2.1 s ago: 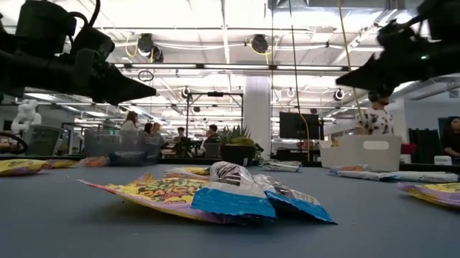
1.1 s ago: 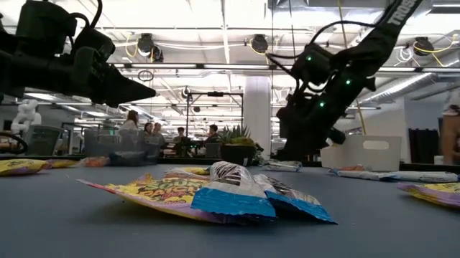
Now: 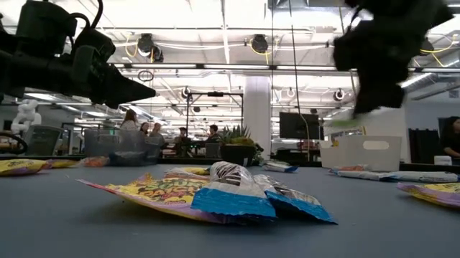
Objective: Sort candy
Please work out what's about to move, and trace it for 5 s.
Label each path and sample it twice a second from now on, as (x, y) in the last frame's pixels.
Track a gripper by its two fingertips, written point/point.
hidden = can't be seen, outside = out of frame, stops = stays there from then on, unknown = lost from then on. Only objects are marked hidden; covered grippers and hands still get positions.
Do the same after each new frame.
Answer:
white and blue candy bar: (423, 176) (423, 176) (423, 176) (423, 176) (423, 176) (413, 170) (362, 137) (312, 104) (280, 87) (261, 80) (256, 79)
robot's left gripper: (155, 93)/(155, 93) (155, 94)/(155, 94) (153, 95)/(153, 95) (153, 96)/(153, 96) (152, 99)/(152, 99) (153, 99)/(153, 98) (161, 89)/(161, 89) (193, 88)/(193, 83) (235, 84)/(240, 58) (241, 86)/(249, 62) (245, 80)/(253, 59)
robot's right gripper: (358, 118)/(358, 118) outside outside outside (433, 110)/(437, 116) (457, 186)/(459, 186) (440, 164)/(439, 165) (325, 111)/(323, 113) (289, 115)/(289, 111) (270, 93)/(271, 90) (267, 94)/(268, 90)

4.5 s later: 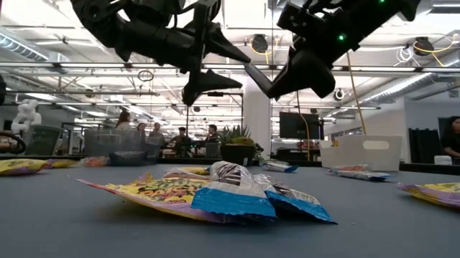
white and blue candy bar: (259, 80) (256, 79) (254, 82) (252, 85) (232, 77) (170, 99) (138, 122) (130, 137) (129, 150) stops
robot's left gripper: (242, 84)/(249, 61) (246, 81)/(254, 60) (259, 85)/(265, 71) (259, 85)/(260, 80) (241, 70)/(242, 68) (159, 96)/(159, 95) (135, 130)/(136, 131) (130, 129)/(133, 132) (131, 98)/(132, 100) (100, 89)/(93, 88) (37, 129)/(15, 128)
robot's right gripper: (270, 93)/(271, 89) (267, 94)/(268, 90) (268, 94)/(268, 90) (267, 95)/(269, 90) (270, 82)/(274, 73) (280, 83)/(282, 80) (280, 82)/(280, 82) (280, 82)/(280, 82) (266, 102)/(266, 102) stops

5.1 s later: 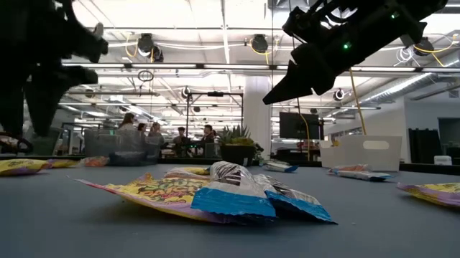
yellow Sour Patch packet: (19, 168) (17, 166) (30, 160) (184, 124) (223, 75) (224, 73) (228, 68) (260, 59) (317, 95) (339, 124) hidden
robot's left gripper: (41, 135)/(15, 135) (33, 171)/outside (50, 163)/(49, 163) (198, 109)/(198, 109) (226, 57)/(226, 57) (231, 51)/(231, 51) (228, 52)/(230, 44) (208, 67)/(211, 61) (197, 91)/(200, 89) (196, 94)/(198, 92) (193, 100)/(194, 98)
robot's right gripper: (265, 101)/(265, 101) (265, 101)/(265, 101) (271, 109)/(271, 108) (270, 98)/(270, 98) (233, 77)/(242, 78) (218, 75)/(228, 73) (227, 73)/(229, 72) (264, 65)/(264, 65) (325, 100)/(325, 100) (349, 128)/(349, 127) (354, 141)/(356, 140)

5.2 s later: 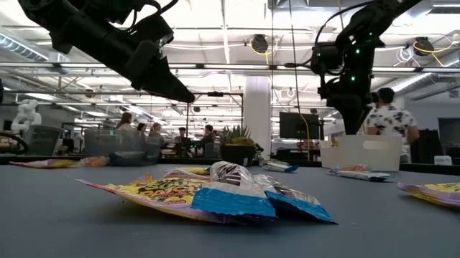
orange wrapped candy: (349, 170) (349, 170) (349, 170) (357, 153) (371, 125) hidden hidden hidden hidden hidden hidden
white and blue candy bar: (233, 191) (233, 191) (233, 191) (233, 191) (233, 191) (233, 191) (233, 191) (233, 191) (233, 191) (235, 191) (247, 192)
white and blue candy bar: (292, 199) (292, 199) (292, 199) (292, 199) (292, 199) (292, 199) (292, 199) (292, 199) (292, 199) (294, 199) (307, 199)
robot's left gripper: (192, 100)/(194, 99) (188, 108)/(188, 107) (196, 90)/(195, 88) (196, 90)/(195, 88) (196, 91)/(195, 89) (195, 91)/(194, 89) (195, 89)/(193, 86) (200, 93)/(194, 90) (192, 108)/(183, 107) (228, 151)/(194, 155) (239, 173)/(221, 179)
robot's right gripper: (349, 136)/(353, 135) (348, 105)/(348, 105) (356, 145)/(355, 146) (357, 174)/(356, 172) (385, 121)/(385, 122) outside outside outside (360, 56)/(360, 56) (274, 58)/(274, 58) (258, 62)/(258, 62)

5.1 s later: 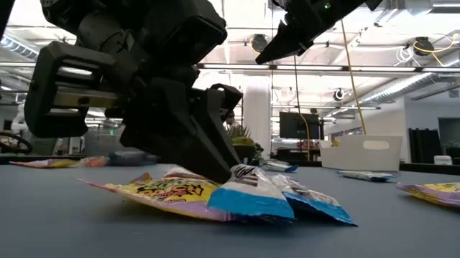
white and blue candy bar: (249, 192) (245, 182) (246, 179) (247, 181) (247, 182) (249, 182) (258, 184) (252, 182) (242, 178) (246, 178) (264, 173)
white and blue candy bar: (309, 199) (313, 199) (313, 199) (313, 199) (313, 199) (313, 201) (319, 204) stops
yellow Sour Patch packet: (170, 196) (170, 196) (175, 196) (176, 196) (179, 196) (180, 196) (179, 196) (179, 196) (179, 196) (179, 196) (183, 196)
red candy in clear wrapper: (189, 176) (191, 177) (191, 177) (191, 175) (193, 174) (199, 178) stops
robot's left gripper: (237, 173)/(225, 177) (235, 149)/(234, 149) (206, 85)/(206, 85) (241, 138)/(218, 139) (251, 159)/(236, 162) (258, 147)/(242, 145) (286, 180)/(262, 190) (272, 183)/(256, 192) (248, 128)/(246, 129) (256, 166)/(234, 181) (268, 161)/(249, 180)
robot's right gripper: (257, 61)/(257, 61) (257, 63)/(257, 63) (264, 79)/(264, 79) (262, 77)/(262, 77) stops

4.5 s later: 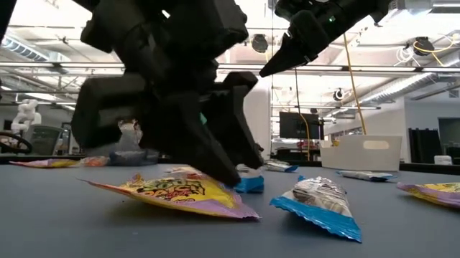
white and blue candy bar: (246, 178) (264, 173) (264, 173) (262, 170) (259, 167) (225, 135) (157, 109) (129, 135) (129, 145) stops
robot's left gripper: (256, 166)/(234, 181) (268, 161)/(249, 180) (267, 160)/(267, 167) (257, 171)/(276, 166) (252, 177)/(262, 180) (220, 134)/(221, 135) (145, 104)/(147, 105) (128, 128)/(129, 129) (124, 134)/(126, 137) (110, 84)/(110, 84) (31, 55)/(30, 54)

